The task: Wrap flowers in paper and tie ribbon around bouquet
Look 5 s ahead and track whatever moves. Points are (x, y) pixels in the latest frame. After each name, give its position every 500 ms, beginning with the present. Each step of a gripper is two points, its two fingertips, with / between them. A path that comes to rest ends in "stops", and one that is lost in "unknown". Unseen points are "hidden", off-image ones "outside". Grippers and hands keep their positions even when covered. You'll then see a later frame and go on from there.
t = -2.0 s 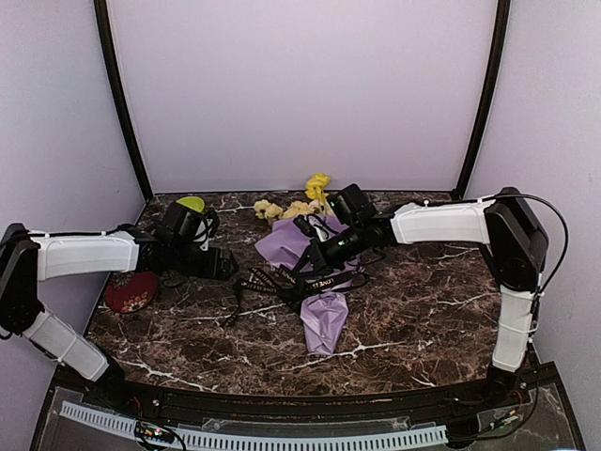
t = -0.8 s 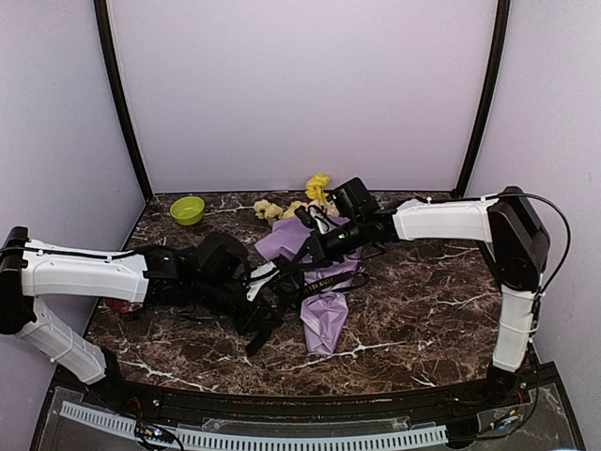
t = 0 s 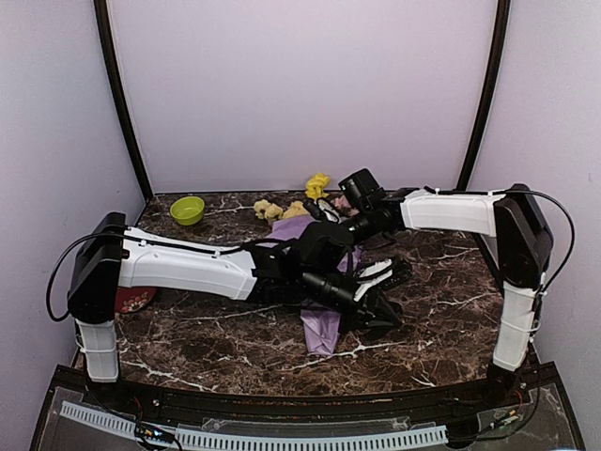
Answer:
black printed ribbon: (329, 294) (336, 297) (338, 303) (336, 300) (335, 299) (334, 299) (334, 300) (333, 301) stops
robot's left gripper: (400, 325)/(400, 326) (402, 327)/(402, 336) (370, 297)/(371, 330) (285, 261)/(299, 277) (291, 258)/(300, 275) (301, 271)/(302, 273) (298, 277)/(299, 277) (293, 279)/(294, 279) (291, 277)/(291, 278) (285, 279)/(285, 279) (280, 284)/(280, 285)
robot's right gripper: (305, 258)/(305, 258) (308, 255)/(308, 255) (310, 262)/(310, 262) (307, 261)/(307, 261) (306, 263)/(306, 263) (306, 267)/(306, 267) (314, 246)/(322, 242) (348, 214)/(357, 212) (330, 272)/(337, 267) (317, 278)/(324, 273) (312, 288)/(319, 284)

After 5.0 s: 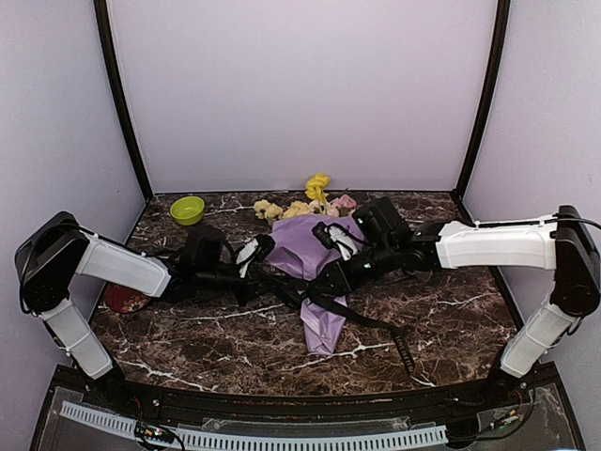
robot's right gripper: (312, 289)/(319, 285) (311, 299)/(319, 294) (320, 307)/(325, 303) (330, 295)/(330, 295) (347, 288)/(347, 288) (342, 287)/(342, 287) (332, 287)/(335, 286) (325, 284)/(334, 281) (308, 286)/(317, 279) (309, 299)/(315, 291) (318, 300)/(318, 299)

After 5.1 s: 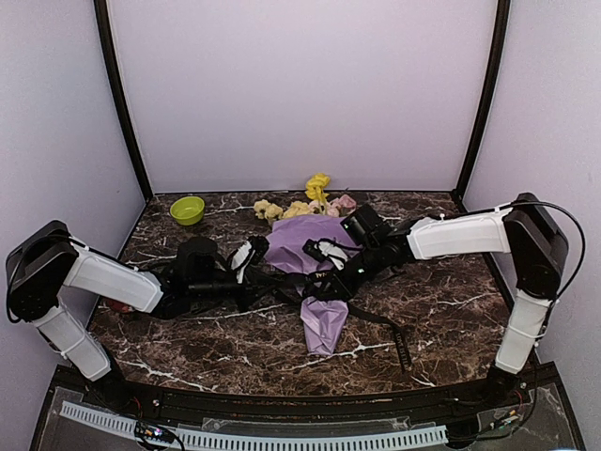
robot's left gripper: (280, 283)/(280, 284) (277, 283)/(278, 283) (271, 290)/(272, 290) (266, 293)/(267, 294) (263, 300)/(263, 300) (256, 282)/(269, 300) (297, 269)/(306, 285) (297, 275)/(304, 289) (299, 276)/(305, 290) (303, 282)/(309, 296) (304, 282)/(309, 297)
robot's right gripper: (318, 297)/(318, 297) (315, 291)/(315, 291) (312, 291)/(312, 291) (317, 294)/(317, 293) (320, 291)/(320, 291) (319, 288)/(322, 287) (338, 264)/(342, 263) (330, 271)/(334, 270) (323, 283)/(326, 281) (321, 284)/(321, 284) (321, 272)/(321, 272)

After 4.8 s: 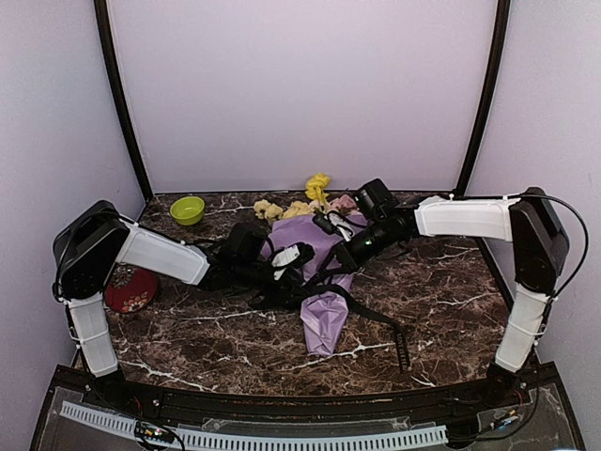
robot's left gripper: (304, 283)/(309, 297) (307, 275)/(313, 290) (316, 282)/(319, 287) (316, 282)/(316, 282) (315, 283)/(315, 283) (314, 283)/(315, 283) (314, 282)/(314, 283) (309, 283)/(315, 299) (271, 281)/(284, 305) (255, 294)/(266, 309) (263, 304)/(263, 304)
robot's right gripper: (321, 273)/(321, 273) (320, 274)/(320, 274) (320, 276)/(320, 276) (330, 269)/(335, 268) (321, 265)/(323, 264) (318, 280)/(321, 279) (318, 283)/(320, 282) (319, 278)/(319, 278) (320, 272)/(320, 272) (321, 268)/(321, 268) (329, 266)/(329, 266)

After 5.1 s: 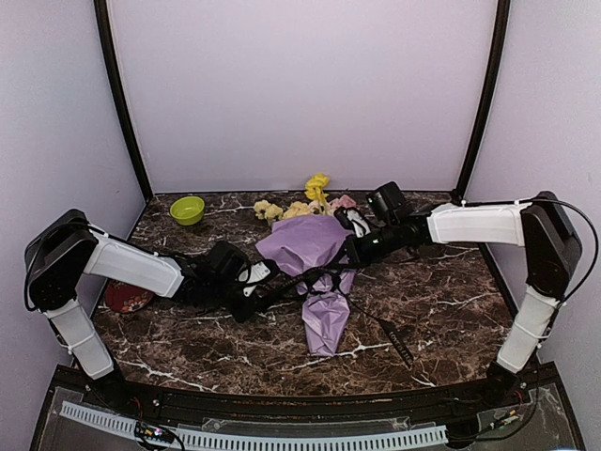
robot's left gripper: (262, 305)/(262, 306) (257, 310)/(257, 310) (247, 304)/(248, 305) (246, 301)/(246, 301) (245, 300)/(245, 300) (243, 299)/(244, 299) (243, 298)/(243, 299) (243, 298)/(244, 298) (245, 298)/(246, 299) (233, 287)/(254, 297) (259, 273)/(274, 287)
robot's right gripper: (333, 264)/(333, 264) (359, 279)/(359, 280) (378, 287)/(378, 287) (383, 294)/(383, 294) (389, 298)/(389, 298) (394, 302)/(394, 302) (399, 303)/(399, 303) (401, 304)/(401, 304) (400, 305)/(400, 305) (408, 278)/(421, 283) (348, 284)/(357, 279)

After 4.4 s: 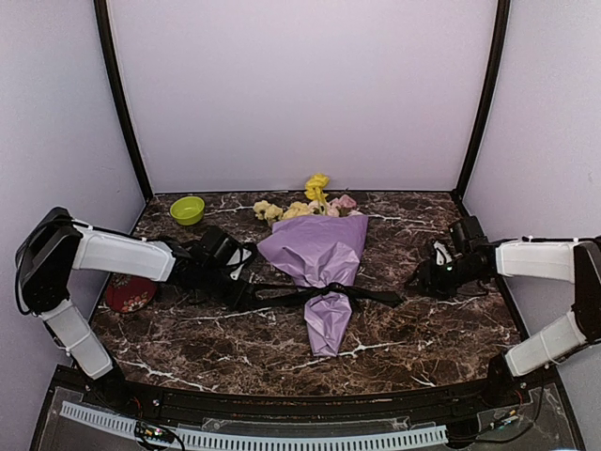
robot's left gripper: (236, 291)/(255, 301) (250, 269)/(266, 282) (298, 277)/(310, 295) (317, 266)/(326, 279) (313, 270)/(323, 281) (314, 267)/(325, 277) (295, 251)/(311, 268) (238, 295)/(256, 309) (267, 275)/(267, 275) (324, 224)/(325, 225) (313, 213)/(334, 236)
robot's right gripper: (405, 285)/(418, 291) (357, 280)/(365, 277) (337, 293)/(346, 286) (340, 285)/(340, 285) (345, 294)/(345, 294) (363, 336)/(363, 336) (356, 292)/(364, 290) (336, 270)/(344, 268) (336, 269)/(344, 266) (342, 261)/(351, 261) (349, 259)/(359, 260)

